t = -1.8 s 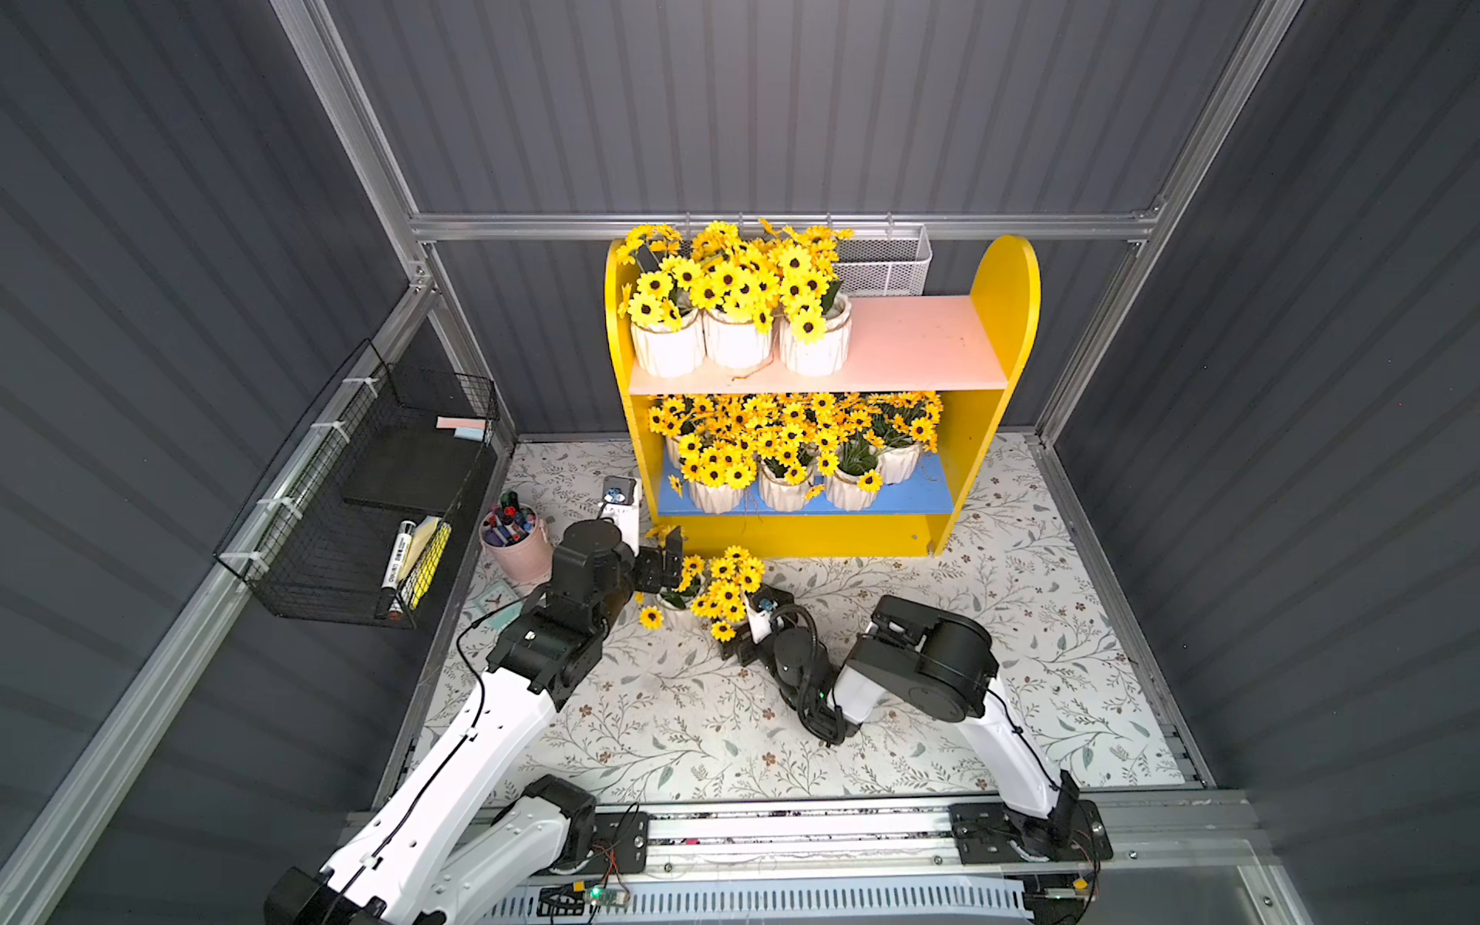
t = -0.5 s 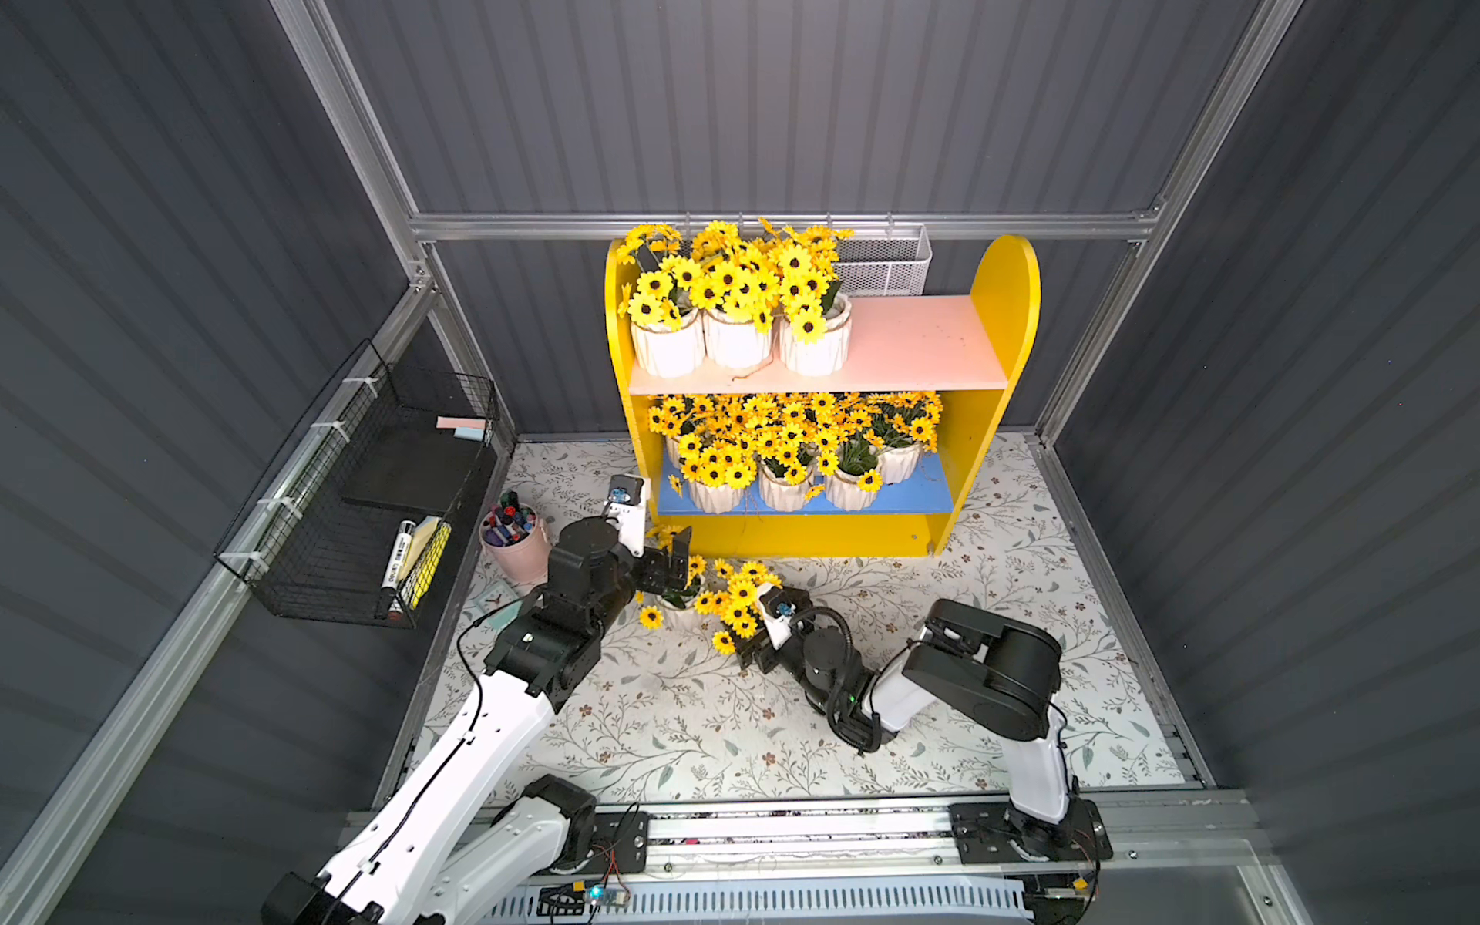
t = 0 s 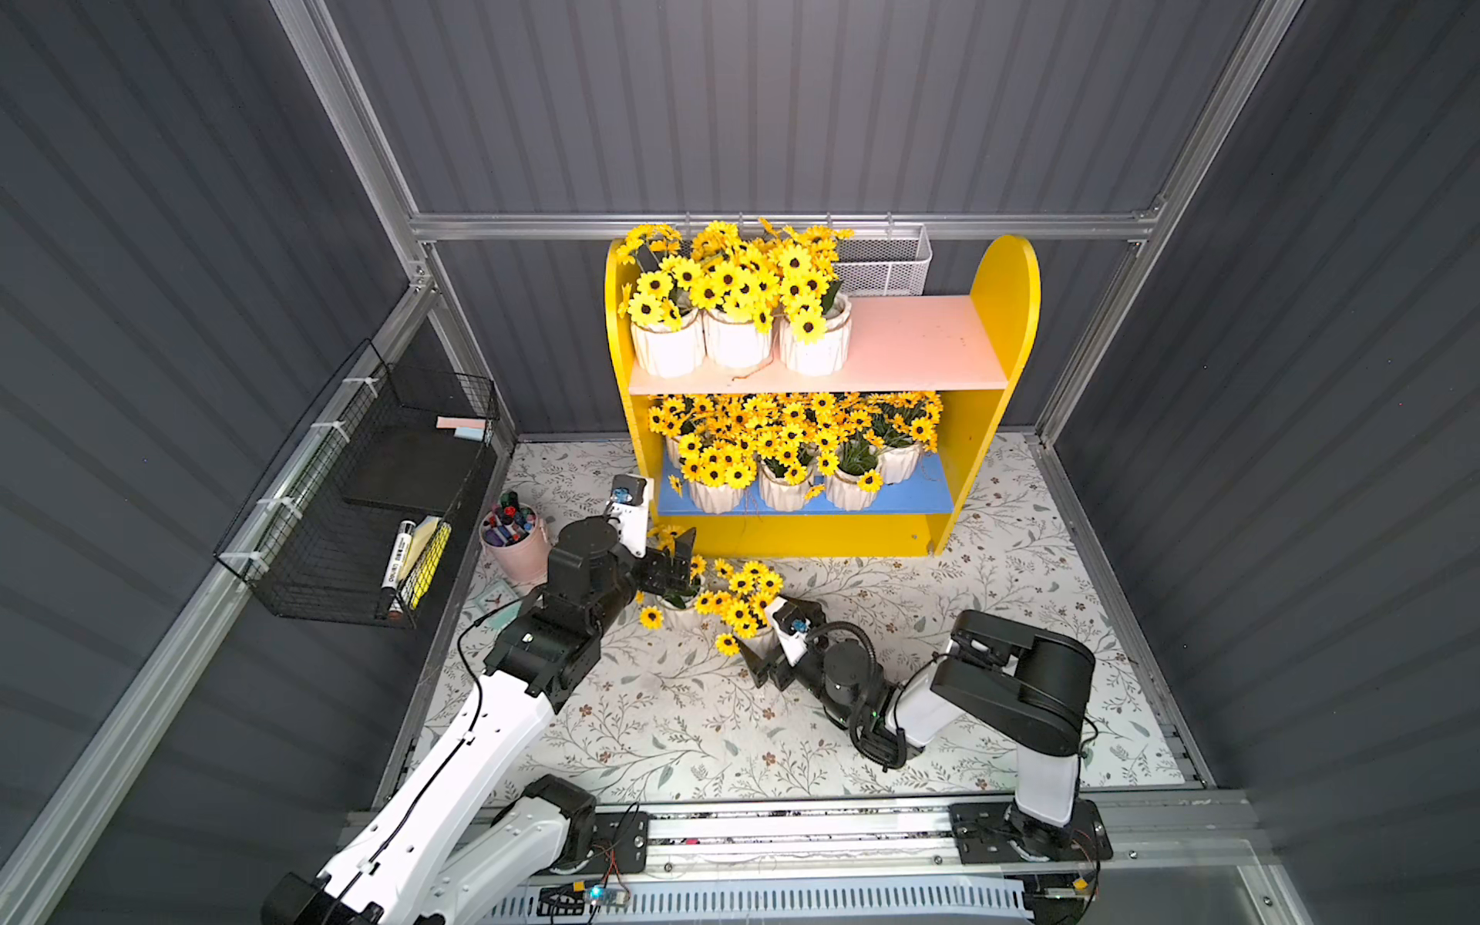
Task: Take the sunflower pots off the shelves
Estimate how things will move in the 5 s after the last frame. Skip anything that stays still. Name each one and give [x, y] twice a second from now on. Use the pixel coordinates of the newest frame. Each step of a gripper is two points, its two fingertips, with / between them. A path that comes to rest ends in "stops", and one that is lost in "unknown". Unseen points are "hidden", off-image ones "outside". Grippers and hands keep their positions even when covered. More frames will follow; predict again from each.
robot's left gripper: [630, 516]/[694, 532] [633, 517]/[697, 533] [634, 517]/[697, 534] [636, 515]/[699, 532] [636, 515]/[699, 533] [649, 515]/[710, 539] [664, 479]/[724, 512] [671, 494]/[728, 525] stops
robot's right gripper: [734, 635]/[777, 596] [755, 632]/[798, 599] [731, 621]/[764, 589] [726, 614]/[758, 582] [747, 630]/[780, 596] [799, 541]/[852, 503] [837, 399]/[905, 373] [812, 342]/[872, 315] [796, 326]/[851, 299] [782, 324]/[834, 298] [781, 325]/[829, 300]

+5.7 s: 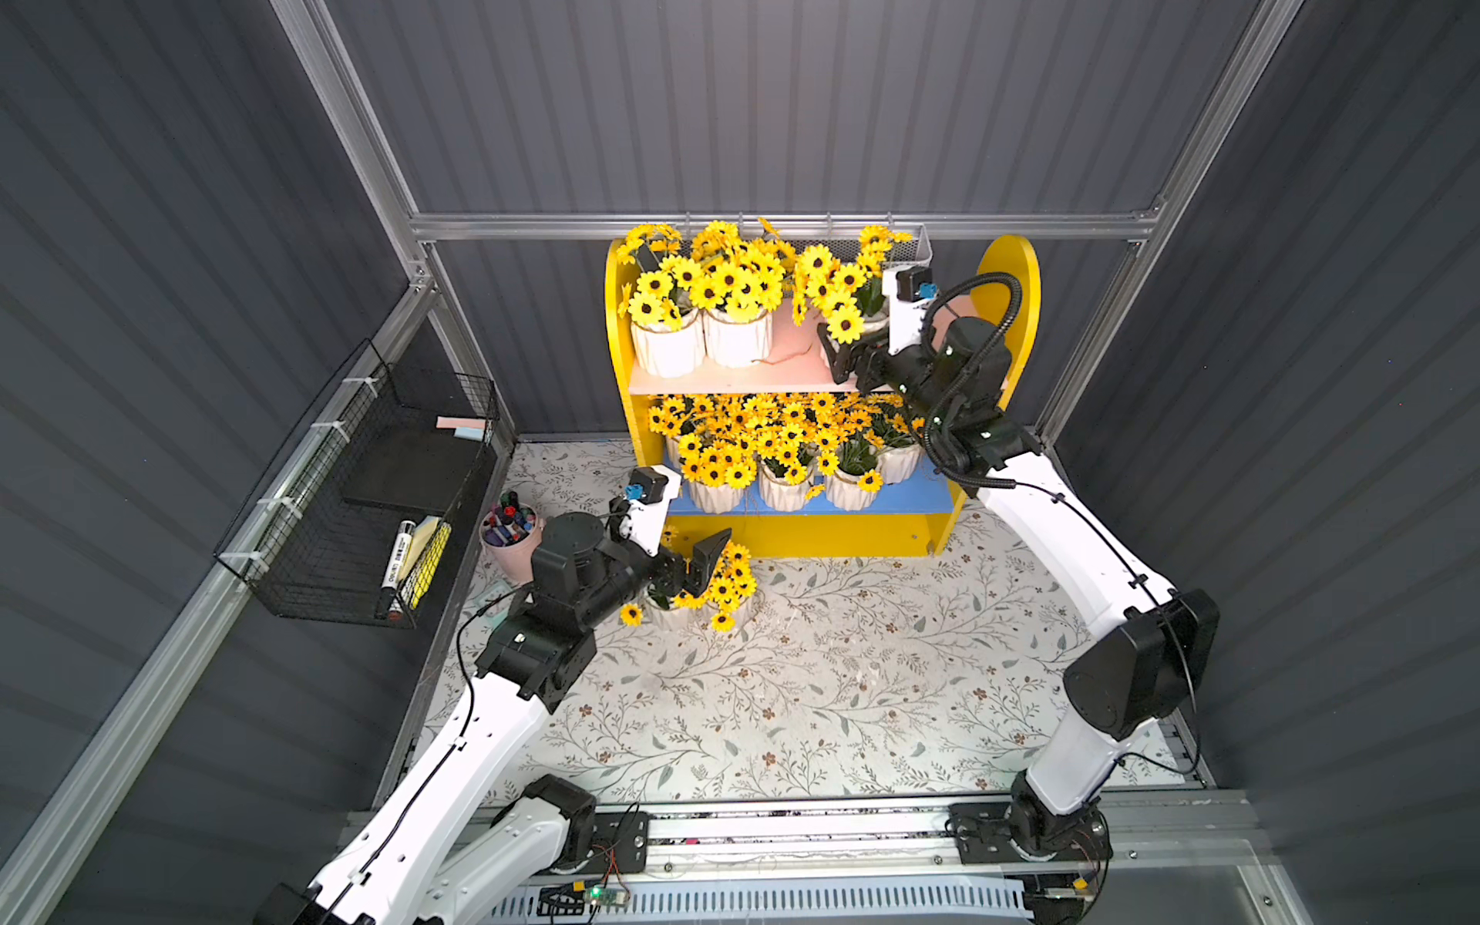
white sunflower pot: [851, 303] [882, 303] [867, 383] [842, 482] [816, 569] [797, 587] [785, 588] stops
robot's right gripper: [823, 324]/[875, 303] [851, 321]/[905, 299] [822, 394]/[875, 360] [827, 483]/[880, 442] [800, 593]/[843, 560] [787, 608]/[829, 580] [773, 600]/[817, 579] [767, 593]/[812, 577] [760, 605]/[808, 584] [763, 617]/[808, 592] [770, 637]/[815, 609]

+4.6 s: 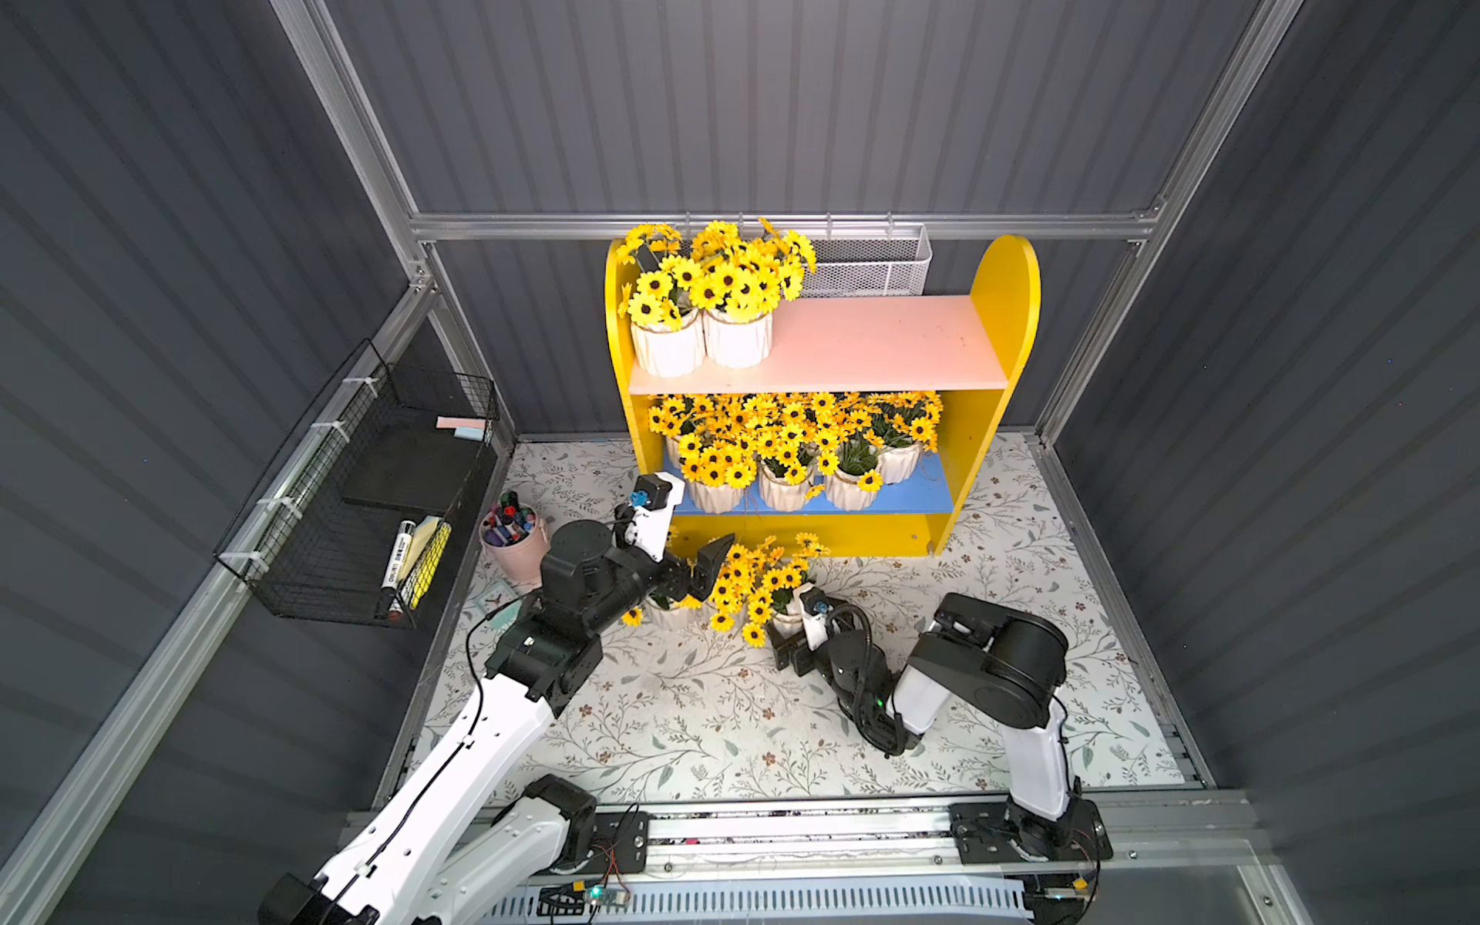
robot's left gripper: [677, 505]/[733, 537] [678, 505]/[733, 538] [679, 505]/[734, 539] [679, 505]/[734, 539] [681, 506]/[736, 539] [667, 414]/[733, 440] [706, 356]/[771, 375] [732, 348]/[797, 366] [735, 341]/[807, 364] [730, 311]/[802, 338] [714, 302]/[786, 326]
robot's right gripper: [765, 619]/[810, 594] [776, 645]/[821, 617] [782, 621]/[826, 604] [769, 621]/[807, 602] [777, 618]/[823, 595] [812, 612]/[860, 590] [821, 617]/[871, 594] [827, 613]/[877, 591] stops

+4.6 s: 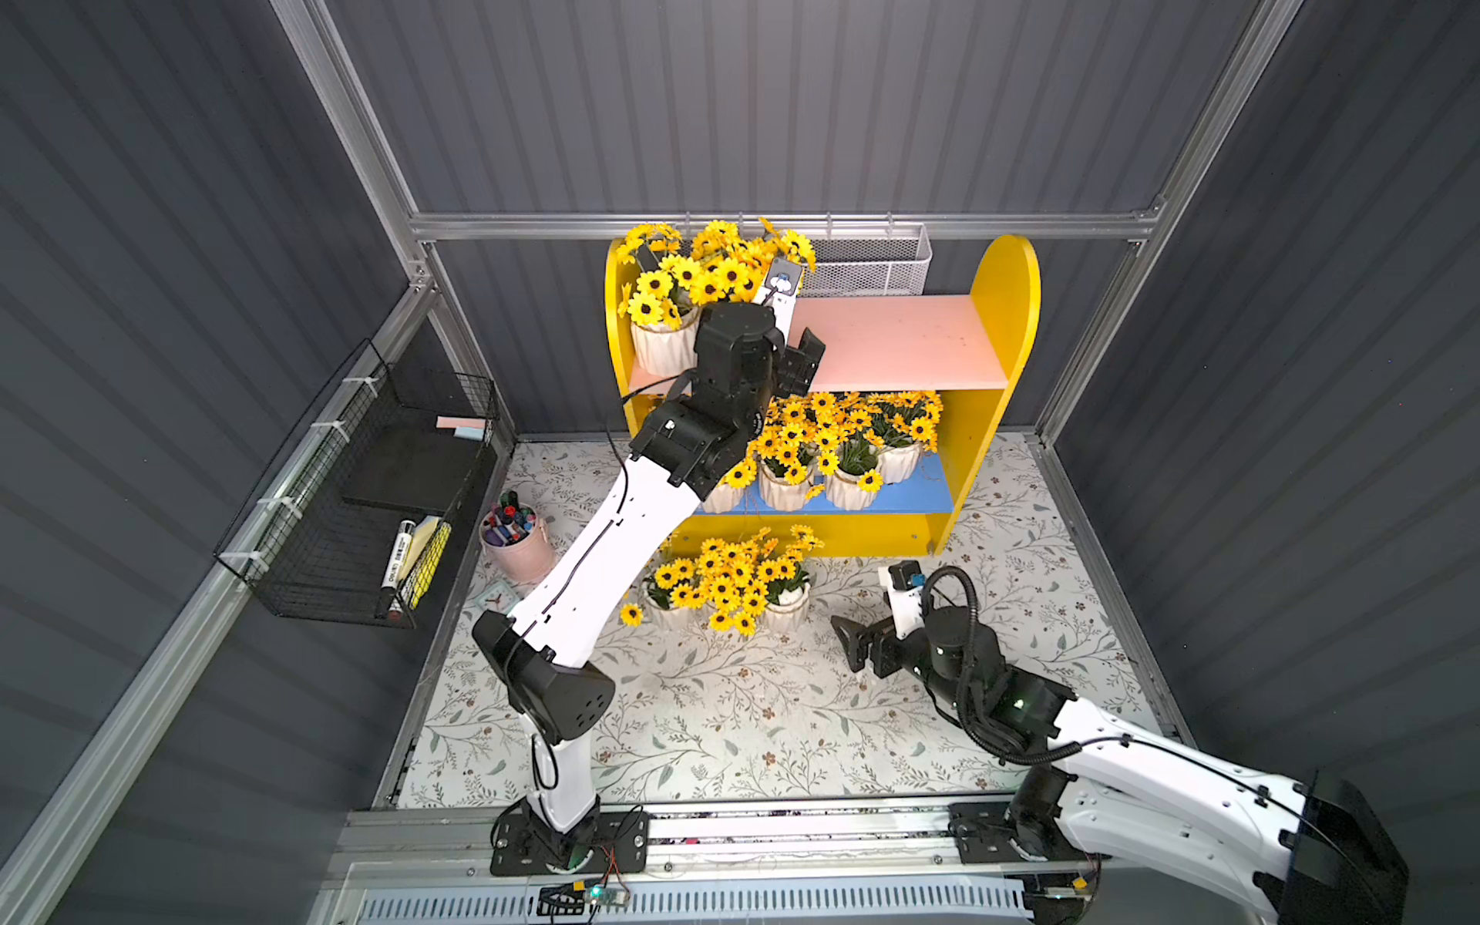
white sunflower pot: [740, 301] [754, 296] [768, 291] [781, 290] [791, 289] [791, 290] [794, 292] [797, 293] [814, 300] [834, 307] [853, 315]
robot's left gripper: [731, 306]/[803, 332] [707, 299]/[779, 321] [726, 301]/[794, 327] [751, 312]/[815, 342] [750, 311]/[811, 336] [754, 314]/[814, 333] [762, 313]/[821, 331] [769, 308]/[826, 326] [772, 308]/[830, 328] [814, 322]/[870, 353] [816, 324]/[872, 353]

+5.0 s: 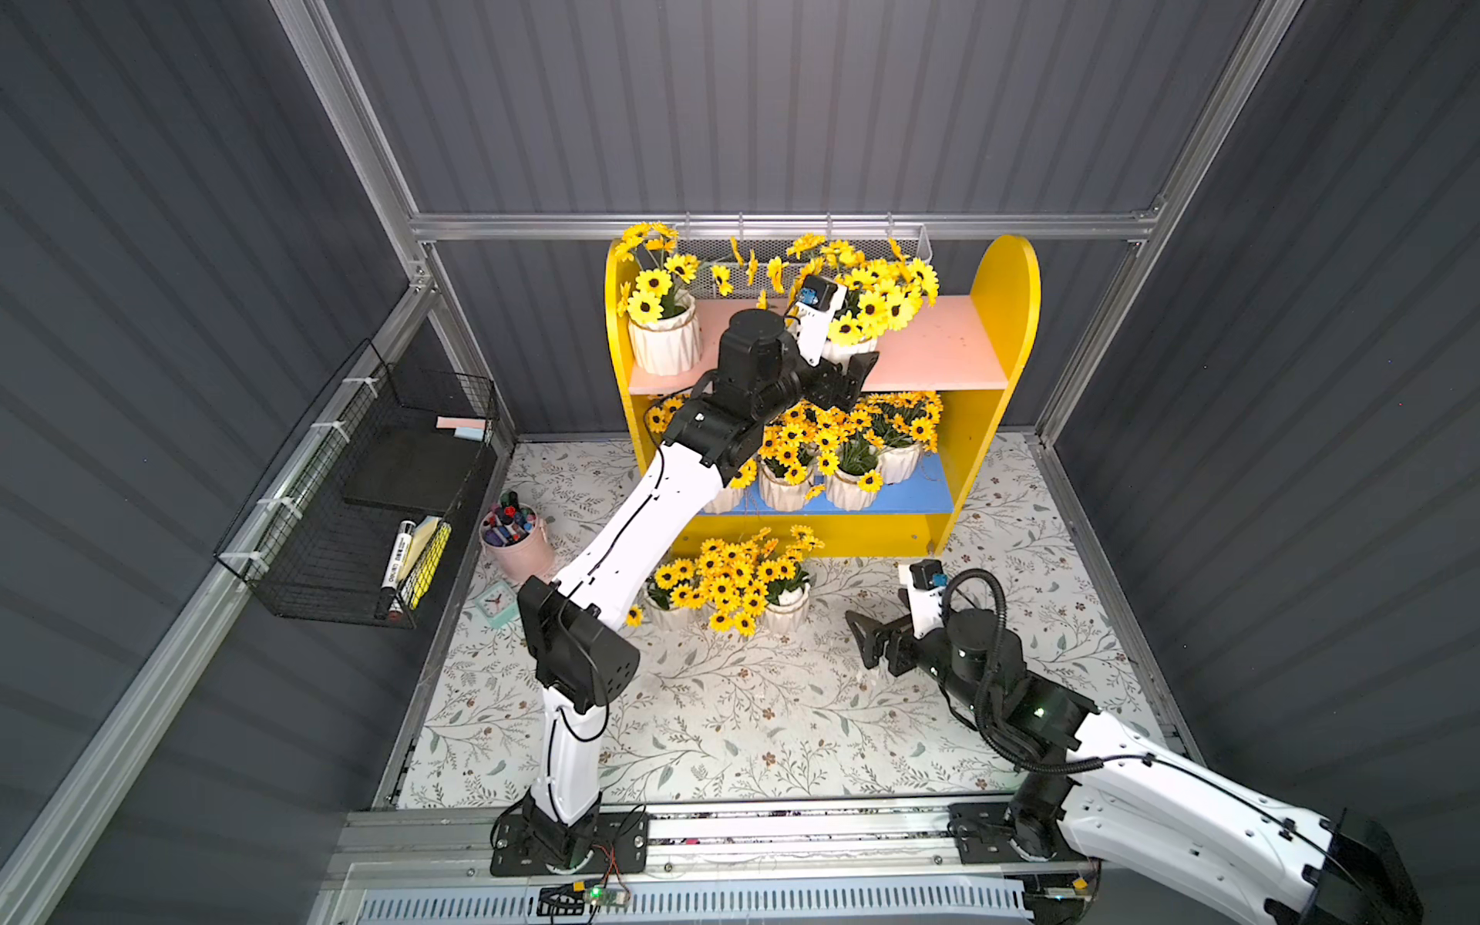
white sunflower pot: [853, 315] [838, 329] [823, 343] [822, 422] [841, 542] [871, 602] [889, 641] [886, 641] [867, 617] [853, 592] [856, 594]
robot's left gripper: [816, 324]/[872, 353] [812, 303]/[871, 333] [789, 336]/[849, 371] [781, 426]/[838, 473] [807, 540]/[853, 595] [842, 600]/[880, 659] [867, 638]/[903, 692] [857, 633]/[898, 677] [839, 611]/[887, 642] [822, 590]/[873, 613] [823, 596]/[875, 623]
robot's right gripper: [847, 609]/[896, 589] [851, 608]/[901, 589] [863, 596]/[914, 582] [901, 569]/[956, 570] [982, 552]/[1036, 575] [995, 543]/[1045, 569] [992, 544]/[1041, 569] [972, 548]/[1017, 567] [936, 576]/[975, 591] [928, 579]/[968, 594] [925, 586]/[966, 601]

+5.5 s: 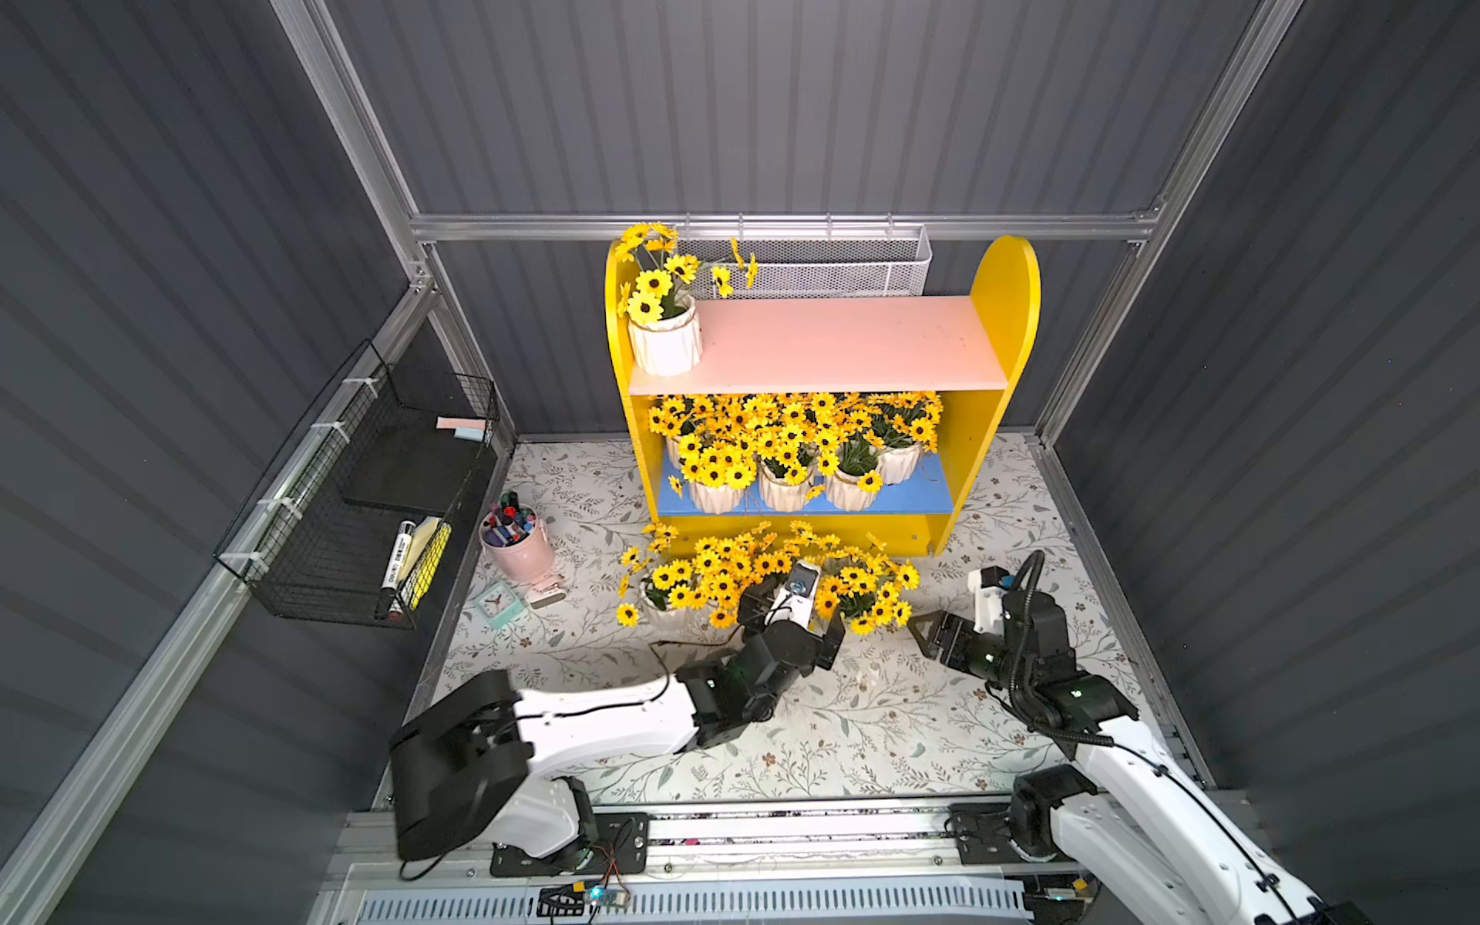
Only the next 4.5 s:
white sunflower pot: [666, 308] [666, 308] [666, 308] [666, 308] [666, 308] [666, 306] [666, 303] [671, 303] [694, 296] [696, 296]
robot's left gripper: [775, 582]/[836, 608] [683, 519]/[751, 542] [681, 499]/[749, 528] [655, 390]/[733, 418] [663, 327]/[738, 347] [647, 355]/[720, 367] [629, 359]/[703, 366] [635, 344]/[708, 351] [667, 342]/[736, 358] [653, 342]/[723, 357]
robot's right gripper: [910, 618]/[941, 629] [882, 647]/[909, 657] [860, 612]/[885, 621] [873, 594]/[905, 603] [891, 592]/[935, 600] stops

